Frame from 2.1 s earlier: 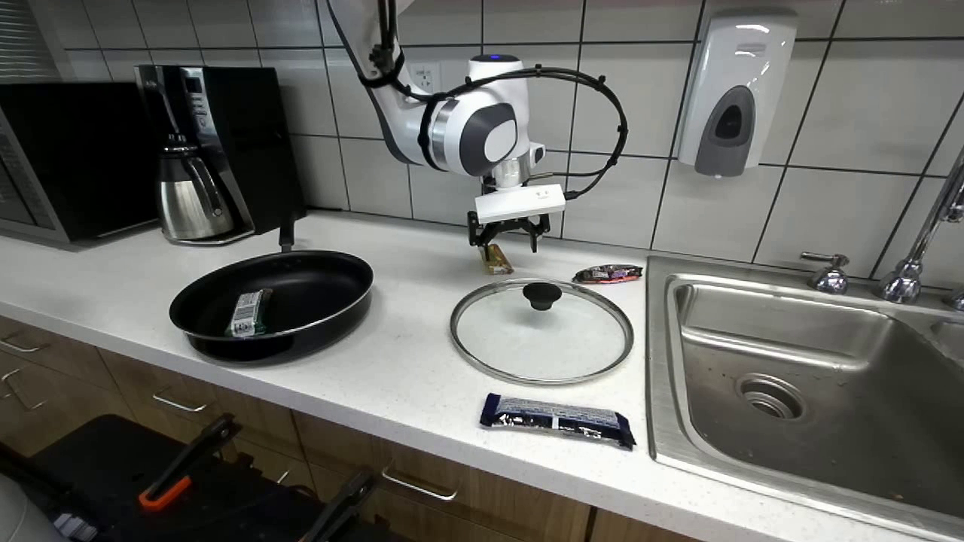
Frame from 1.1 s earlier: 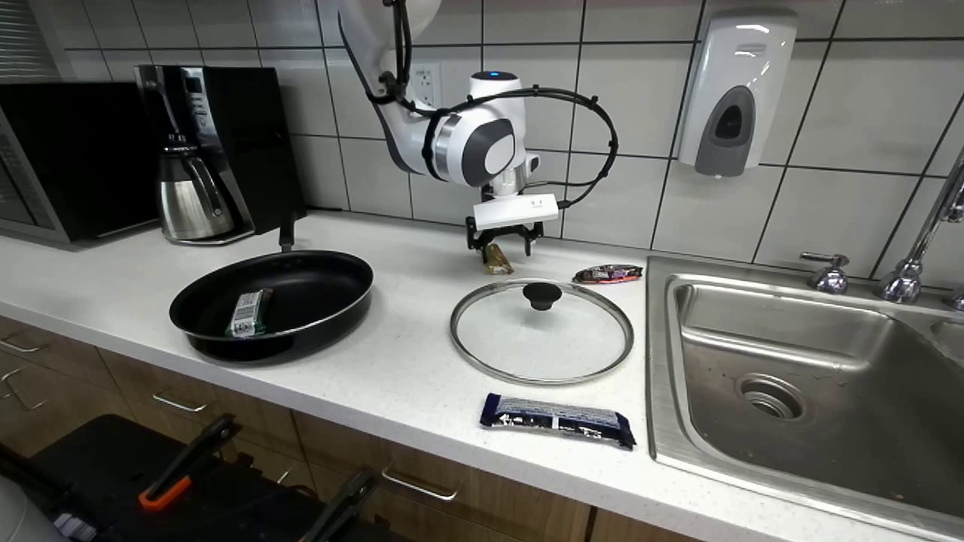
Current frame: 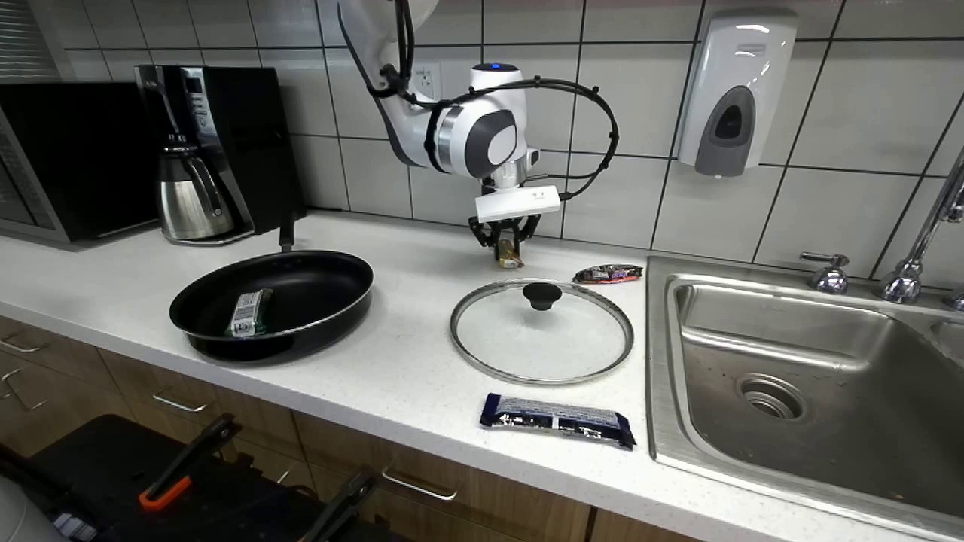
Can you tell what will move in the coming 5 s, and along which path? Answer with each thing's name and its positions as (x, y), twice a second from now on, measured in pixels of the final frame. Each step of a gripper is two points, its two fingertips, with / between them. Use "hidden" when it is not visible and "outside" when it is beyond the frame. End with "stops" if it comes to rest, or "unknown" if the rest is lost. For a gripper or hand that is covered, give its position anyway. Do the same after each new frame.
yellow-green snack bar: (508, 251) (503, 232) (480, 229) (465, 233) (432, 236) (394, 239) (352, 247) (330, 268) (319, 287) (320, 303) (324, 303)
gripper: (515, 256)/(498, 259) (513, 236)/(495, 240) (490, 232)/(472, 237) (477, 237)/(457, 242) (450, 228)/(431, 234) (402, 239)/(383, 243) (360, 247)/(339, 250) (332, 268)/(310, 271) (336, 285)/(312, 288) (334, 293)/(304, 297) (356, 272)/(303, 277)

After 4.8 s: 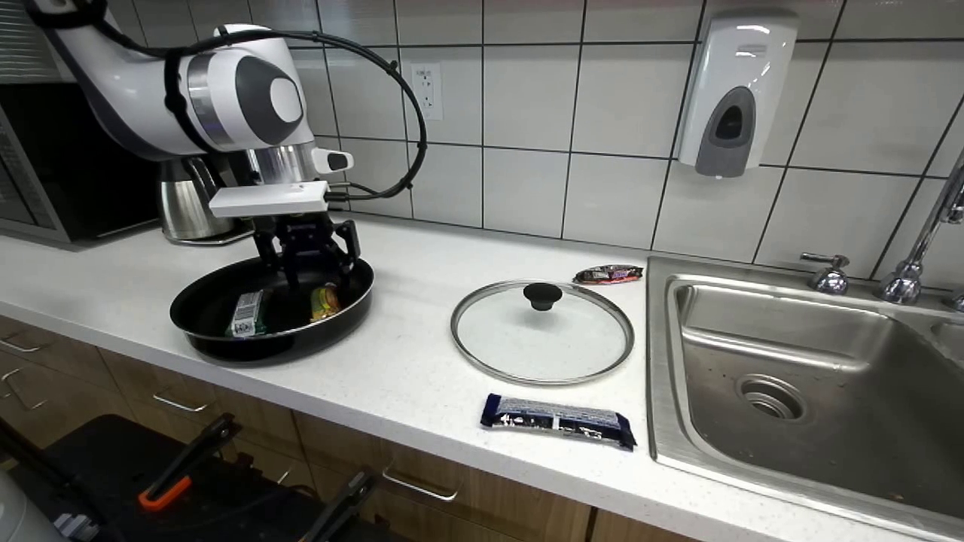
gripper: (344, 284)/(298, 290) (367, 256)/(316, 259) (411, 241)/(362, 240) (461, 241)/(413, 238) (457, 242)/(408, 239) (457, 243)/(409, 240) (484, 244)/(439, 238) (534, 243)/(490, 237) (569, 251)/(528, 241) (602, 261)/(563, 247) (616, 265)/(578, 250)

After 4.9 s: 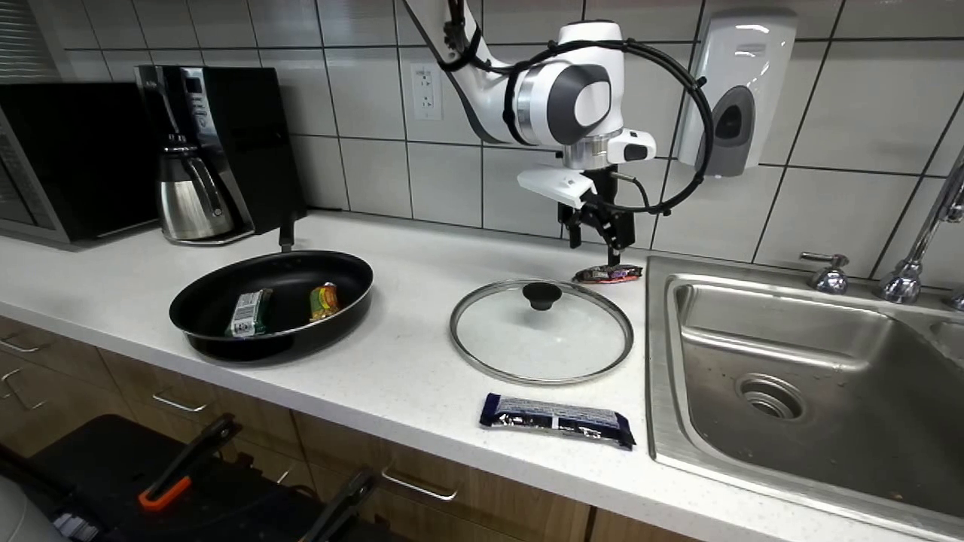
gripper: (615, 265)/(577, 250) (617, 264)/(580, 249) (617, 264)/(580, 249) (617, 264)/(580, 249) (616, 269)/(579, 254) (622, 278)/(584, 262) (629, 284)/(593, 266) (628, 287)/(593, 269) (626, 290)/(592, 272) (619, 290)/(604, 282) (616, 287)/(612, 285)

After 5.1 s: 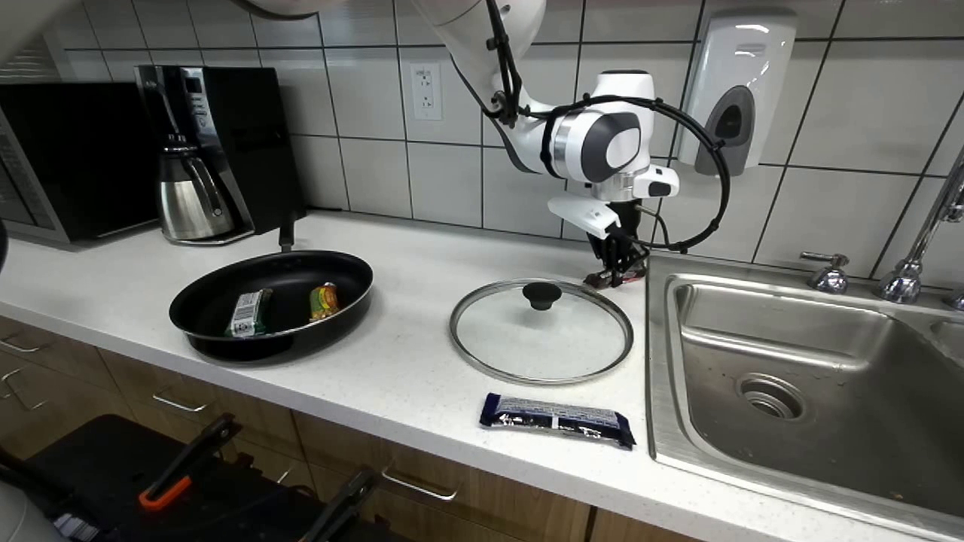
red-brown candy bar: (615, 275) (617, 251) (583, 233) (550, 229) (508, 230) (455, 228) (401, 226) (351, 223) (313, 232) (283, 248) (265, 270)
gripper: (617, 287)/(612, 284) (621, 263)/(616, 261) (587, 239)/(583, 237) (553, 240)/(548, 238) (519, 241)/(513, 239) (452, 236)/(446, 235) (407, 232)/(401, 232) (360, 226)/(352, 225) (321, 240)/(313, 239) (289, 258)/(281, 258) (270, 280)/(261, 279)

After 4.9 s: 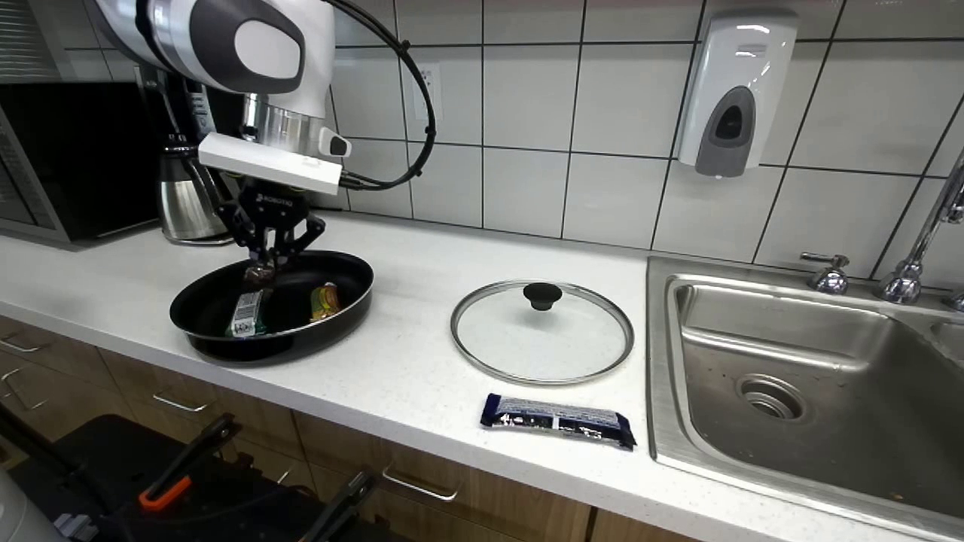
red-brown candy bar: (265, 268) (262, 286) (278, 288) (295, 289) (299, 294) (290, 297) stops
gripper: (272, 277)/(263, 276) (267, 299)/(259, 298) (286, 297)/(278, 296) (313, 287)/(276, 284) (325, 272)/(267, 267) (334, 259)/(277, 252) (360, 246)/(308, 238) (395, 256)/(352, 243) (425, 264)/(393, 248) (450, 282)/(426, 261) (469, 298)/(448, 272)

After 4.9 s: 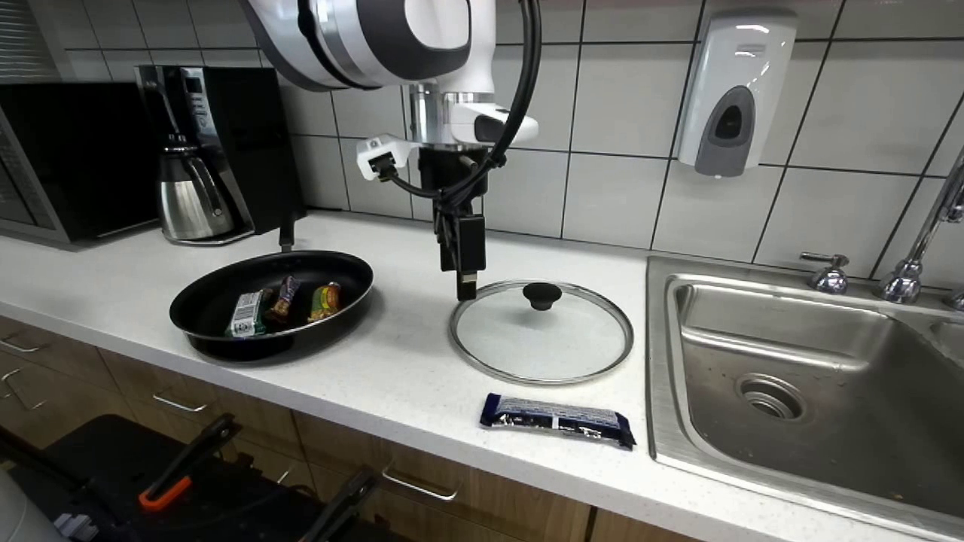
gripper: (469, 298)/(448, 272) (469, 299)/(448, 273) (489, 308)/(471, 279) (529, 341)/(516, 302) (554, 387)/(550, 337) (558, 419)/(559, 363) (560, 452)/(564, 392) (556, 456)/(565, 398) (564, 460)/(571, 404) (566, 465)/(571, 408) (568, 460)/(571, 424)

